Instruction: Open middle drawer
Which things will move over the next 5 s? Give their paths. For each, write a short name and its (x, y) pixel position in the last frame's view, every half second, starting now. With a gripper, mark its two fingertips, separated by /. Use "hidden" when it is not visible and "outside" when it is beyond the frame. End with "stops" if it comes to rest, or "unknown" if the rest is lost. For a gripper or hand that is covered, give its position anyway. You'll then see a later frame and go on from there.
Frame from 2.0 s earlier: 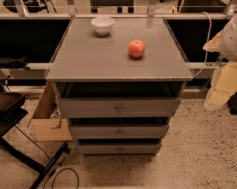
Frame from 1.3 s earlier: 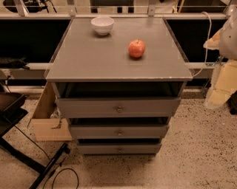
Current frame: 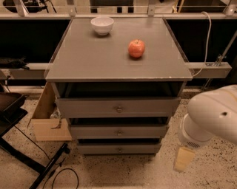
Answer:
robot gripper: (178, 170)/(181, 123) (169, 175)/(170, 134) (162, 174)/(163, 136) (156, 171)/(158, 135) (150, 167)/(153, 133) (145, 162)/(147, 128) (141, 156)/(142, 124) (137, 152)/(138, 124) (135, 147)/(136, 126) (135, 138)/(136, 129) (136, 135)/(136, 130)

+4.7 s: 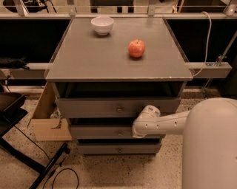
gray wooden drawer: (119, 128) (119, 129) (119, 130) (119, 131) (119, 132) (119, 133) (119, 135) (119, 136) (119, 137) stops
robot gripper: (135, 135)/(136, 130) (136, 135)/(136, 130) (137, 137)/(137, 133) (137, 138)/(138, 134) (138, 140)/(139, 135) (139, 141)/(140, 137) (140, 142)/(141, 138) (141, 145)/(142, 141) (142, 147)/(143, 143) (142, 149)/(143, 145) (143, 150)/(143, 146)

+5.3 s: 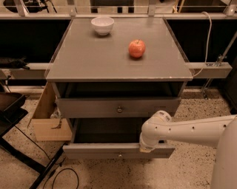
gray wooden drawer: (119, 139) (119, 139) (119, 139) (119, 139) (119, 140) (119, 144) (119, 147) stops
robot gripper: (143, 151)/(144, 147) (143, 153)/(144, 146) (144, 160)/(144, 141) (144, 165)/(144, 138) (143, 164)/(144, 146) (145, 167)/(146, 154) (147, 169)/(148, 163) stops

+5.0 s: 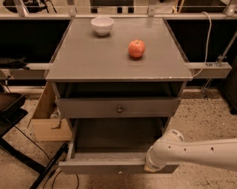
robot gripper: (147, 170)/(148, 163) (147, 174)/(148, 159) (147, 182)/(148, 152) (147, 186)/(149, 150) (147, 184)/(149, 155) (148, 179)/(149, 160) (149, 174)/(150, 165) (149, 172)/(150, 164) (150, 171)/(150, 164) stops

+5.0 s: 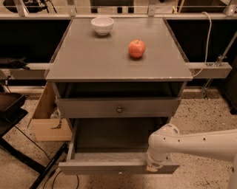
robot gripper: (150, 170)/(150, 163) (151, 170)/(151, 163) (151, 170)/(151, 163) (151, 170)/(152, 163) (152, 169)/(152, 162) (152, 169)/(152, 162) (152, 169)/(152, 162) (152, 169)/(152, 162) (151, 176)/(152, 156) (152, 185)/(153, 147) (154, 187)/(153, 148)

